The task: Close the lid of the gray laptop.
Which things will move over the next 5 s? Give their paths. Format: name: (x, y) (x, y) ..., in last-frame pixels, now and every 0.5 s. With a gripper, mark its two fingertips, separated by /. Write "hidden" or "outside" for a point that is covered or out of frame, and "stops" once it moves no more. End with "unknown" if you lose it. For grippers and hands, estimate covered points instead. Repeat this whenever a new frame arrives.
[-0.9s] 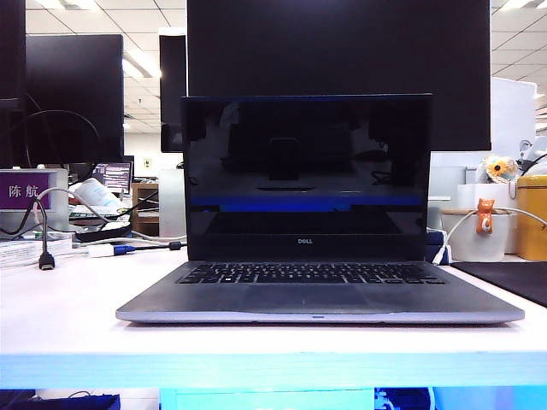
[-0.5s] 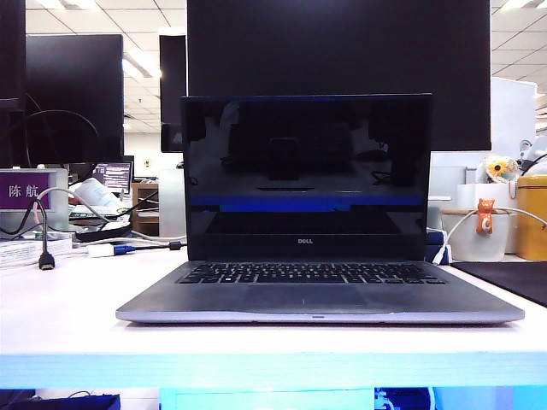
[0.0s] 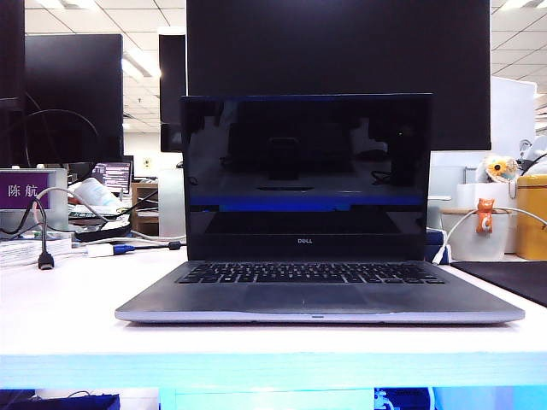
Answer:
gray laptop: (311, 217) (311, 217) (311, 217) (311, 217) (311, 217) (311, 217) (313, 217) (315, 229) (318, 271) (318, 282) (318, 289)
robot's left gripper: outside outside outside (113, 17)/(113, 17) (189, 57)/(189, 57) (202, 108)/(202, 108) (206, 125)/(206, 125) (189, 144)/(189, 144) (151, 227)/(151, 227) (163, 236)/(163, 236) (150, 236)/(150, 236)
robot's right gripper: outside outside outside (504, 4)/(504, 4) (495, 37)/(495, 37) (492, 34)/(492, 34) (492, 34)/(492, 34) (493, 47)/(493, 47) (490, 66)/(490, 66) (489, 62)/(489, 62) (486, 64)/(486, 64)

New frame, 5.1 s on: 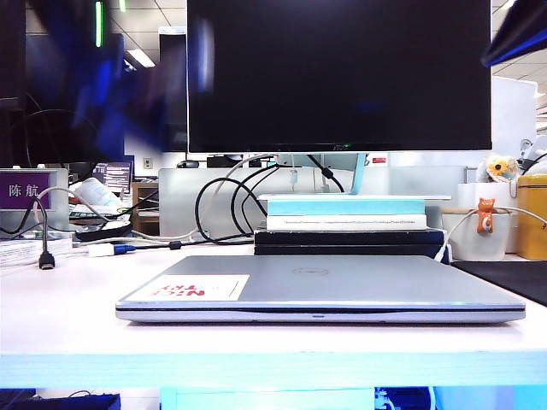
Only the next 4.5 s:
robot's left gripper: (165, 192)/(165, 192) (56, 27)/(56, 27) outside outside outside outside outside outside outside outside
robot's right gripper: (483, 63)/(483, 63) (469, 26)/(469, 26) (508, 34)/(508, 34) outside outside outside outside outside outside outside

